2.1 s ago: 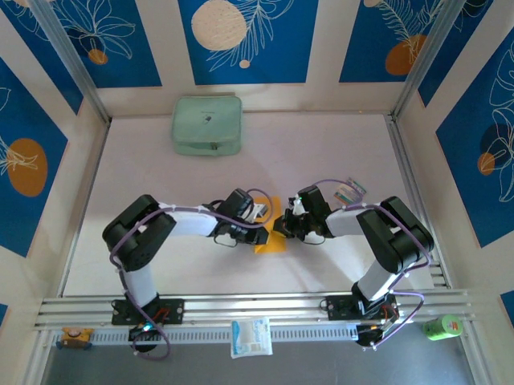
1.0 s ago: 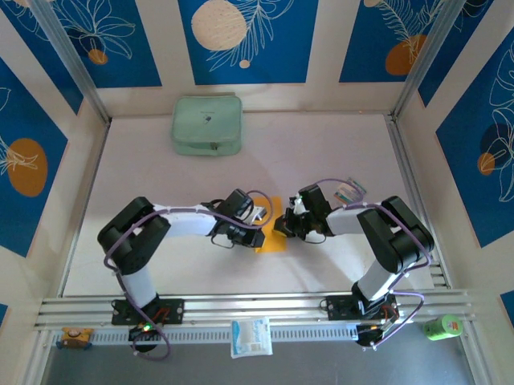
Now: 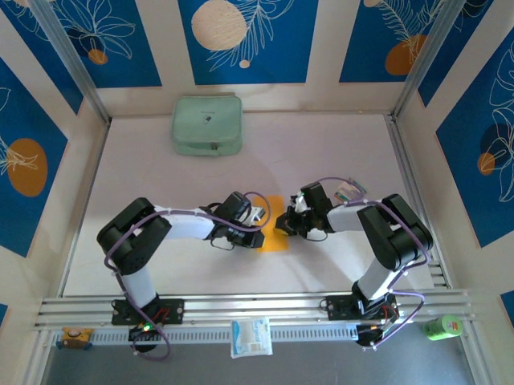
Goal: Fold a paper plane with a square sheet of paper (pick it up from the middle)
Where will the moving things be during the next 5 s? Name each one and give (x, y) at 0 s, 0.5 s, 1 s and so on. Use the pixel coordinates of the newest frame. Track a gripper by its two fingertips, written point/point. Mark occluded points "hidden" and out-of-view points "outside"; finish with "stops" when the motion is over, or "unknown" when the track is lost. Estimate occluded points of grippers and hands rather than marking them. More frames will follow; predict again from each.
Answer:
robot's left gripper: (263, 245)/(263, 245) (263, 245)/(263, 245) (263, 236)/(265, 237) (260, 234)/(261, 234) stops
robot's right gripper: (275, 227)/(276, 227) (287, 218)/(287, 218) (285, 223)/(288, 226) (281, 236)/(287, 240) (279, 243)/(286, 248) (275, 238)/(282, 243) (273, 225)/(280, 230) (276, 224)/(282, 229) stops

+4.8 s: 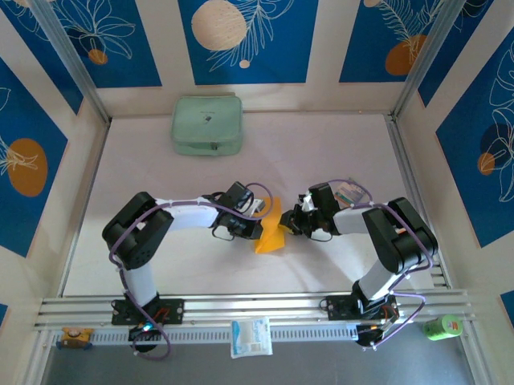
orange folded paper sheet: (267, 225) (267, 225) (268, 225) (272, 223) (274, 224) (278, 223) (286, 213) (297, 211) (292, 218) (268, 230) (268, 230)
robot's left gripper: (259, 236)/(260, 236) (259, 236)/(260, 236) (258, 235)/(261, 236) (256, 230)/(260, 231) (249, 230)/(254, 230) (247, 229)/(252, 229) (242, 218)/(247, 219) (212, 207)/(222, 206) (178, 208)/(200, 203) (187, 212)/(202, 210) (215, 220)/(223, 219)
robot's right gripper: (279, 224)/(281, 225) (278, 223)/(279, 224) (278, 223)/(279, 223) (284, 222)/(284, 222) (286, 223)/(286, 223) (289, 219)/(289, 220) (295, 215)/(296, 215) (303, 198)/(303, 198) (285, 215)/(285, 215) (251, 221)/(262, 220) (279, 221)/(284, 224)

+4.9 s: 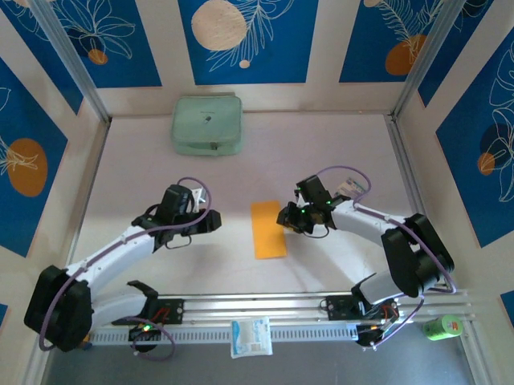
robot's left gripper: (212, 221)/(220, 220) (225, 222)/(233, 220) (232, 223)/(241, 221) (239, 223)/(248, 220) (248, 230)/(256, 228) (251, 233)/(259, 230) (252, 235)/(258, 232) (254, 234)/(259, 232) (256, 230)/(257, 229) (251, 224)/(252, 224) (251, 225)/(252, 225)
robot's right gripper: (280, 222)/(285, 225) (276, 220)/(280, 222) (277, 225)/(280, 226) (278, 229)/(280, 230) (278, 229)/(280, 230) (278, 229)/(280, 230) (278, 229)/(280, 230) (278, 229)/(280, 230) (277, 226)/(279, 228) (263, 229)/(270, 227) (253, 252)/(260, 242)

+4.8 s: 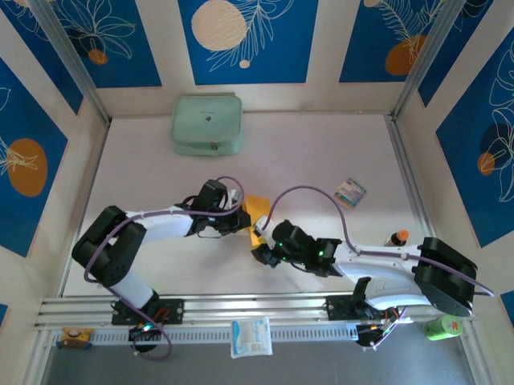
orange folded paper sheet: (262, 225) (262, 225) (262, 225) (262, 225) (262, 225) (260, 225) (259, 225) (256, 227) (258, 237) stops
robot's left gripper: (251, 224)/(252, 224) (250, 226)/(251, 225) (250, 226)/(251, 225) (251, 226)/(251, 225) (251, 226)/(251, 225) (249, 226)/(252, 225) (227, 222)/(240, 218) (228, 220)/(236, 218) (247, 211)/(249, 210) (254, 220)/(256, 219) (255, 221)/(256, 220)
robot's right gripper: (255, 247)/(261, 240) (253, 254)/(260, 242) (255, 252)/(261, 241) (256, 247)/(260, 240) (257, 246)/(260, 242) (260, 245)/(260, 244) (261, 243)/(261, 242) (252, 242)/(252, 242) (253, 251)/(253, 251) (252, 249)/(252, 249) (258, 246)/(258, 246)

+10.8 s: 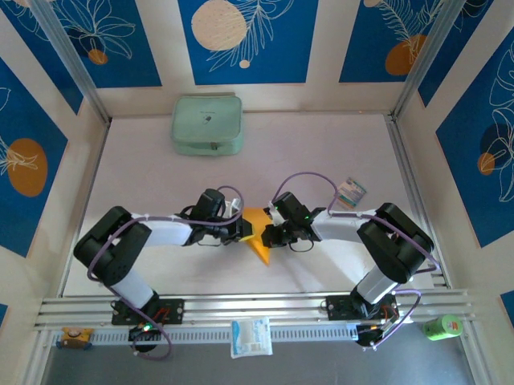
robot's right gripper: (265, 241)/(265, 241) (265, 241)/(265, 241) (265, 241)/(265, 241) (264, 240)/(270, 239) (261, 242)/(263, 242) (252, 253)/(253, 253) (258, 257)/(259, 257) (261, 260)/(262, 260) (268, 266)/(269, 266) (257, 250)/(258, 250) (261, 257)/(262, 257)

